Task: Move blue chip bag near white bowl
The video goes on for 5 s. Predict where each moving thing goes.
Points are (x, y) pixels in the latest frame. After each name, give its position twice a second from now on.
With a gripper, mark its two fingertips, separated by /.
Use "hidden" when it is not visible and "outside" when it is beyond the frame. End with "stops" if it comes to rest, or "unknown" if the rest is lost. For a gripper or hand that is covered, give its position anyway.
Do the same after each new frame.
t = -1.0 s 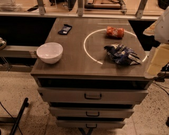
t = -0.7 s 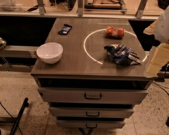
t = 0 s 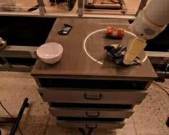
blue chip bag: (123, 55) (123, 55) (123, 56) (124, 58) (125, 53) (119, 41) (104, 35) (92, 39) (84, 45) (80, 52) (79, 57)
robot gripper with yellow fingers: (126, 63)/(129, 27) (116, 63)/(119, 36) (113, 62)/(113, 47) (115, 59)/(115, 52) (116, 49)/(117, 45) (110, 37)/(111, 33) (95, 32)/(96, 27) (83, 36)/(84, 31) (75, 43)/(75, 38) (71, 50)/(71, 45) (71, 59)/(70, 46)

